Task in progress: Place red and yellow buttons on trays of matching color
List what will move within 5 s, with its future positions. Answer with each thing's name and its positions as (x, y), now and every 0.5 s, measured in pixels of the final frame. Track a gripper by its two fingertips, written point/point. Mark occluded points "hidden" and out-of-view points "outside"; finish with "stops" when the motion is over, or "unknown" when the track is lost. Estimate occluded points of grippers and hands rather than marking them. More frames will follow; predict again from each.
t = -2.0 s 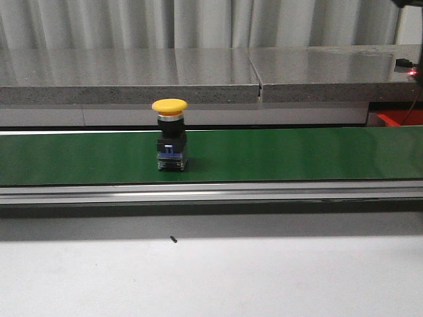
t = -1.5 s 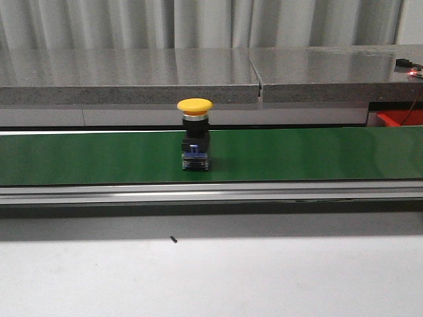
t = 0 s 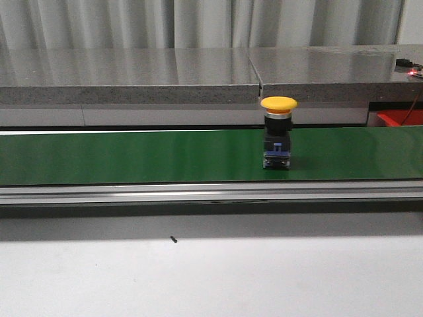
yellow mushroom push button: (278, 133) (305, 132) (331, 132) (358, 131) (386, 130) (393, 129) (418, 96) hidden hidden hidden hidden
robot's right gripper: outside outside outside (404, 86)/outside (372, 93)/(420, 97) (370, 115)/(397, 117) (402, 77)/outside outside outside outside outside

